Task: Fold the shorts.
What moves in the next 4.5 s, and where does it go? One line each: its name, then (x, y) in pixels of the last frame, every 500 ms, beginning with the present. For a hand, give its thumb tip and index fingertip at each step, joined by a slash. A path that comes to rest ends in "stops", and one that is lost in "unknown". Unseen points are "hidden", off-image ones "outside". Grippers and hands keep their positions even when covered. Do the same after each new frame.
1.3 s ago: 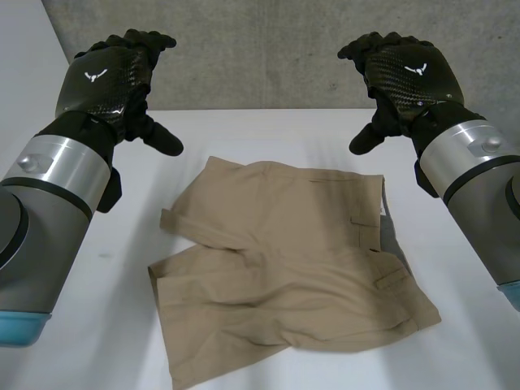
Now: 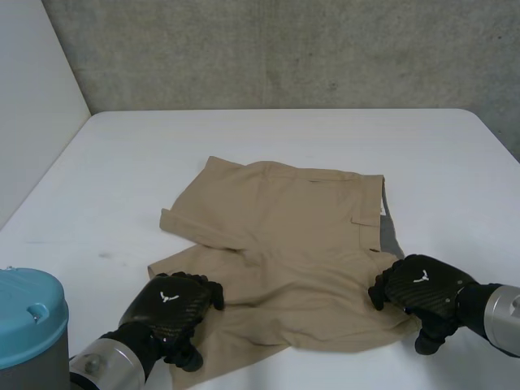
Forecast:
khaki shorts: (280, 263) (279, 262) (278, 261) (280, 251) (287, 258) (292, 251) (291, 231) (289, 221) (298, 225) (310, 225)
left robot hand: (194, 366)/(219, 306) (192, 372)/(213, 317) (189, 377)/(207, 329) (180, 350)/(199, 305) (162, 333)/(183, 297) (174, 260)/(191, 231) (198, 197)/(213, 154) (209, 196)/(225, 132) (209, 225)/(224, 154) (208, 213)/(220, 136)
right robot hand: (421, 349)/(378, 306) (406, 323)/(376, 293) (392, 296)/(374, 280) (399, 277)/(387, 267) (429, 292)/(416, 283) (415, 257)/(398, 241) (380, 204)/(361, 166) (382, 201)/(365, 141) (411, 231)/(406, 203) (336, 212)/(321, 190)

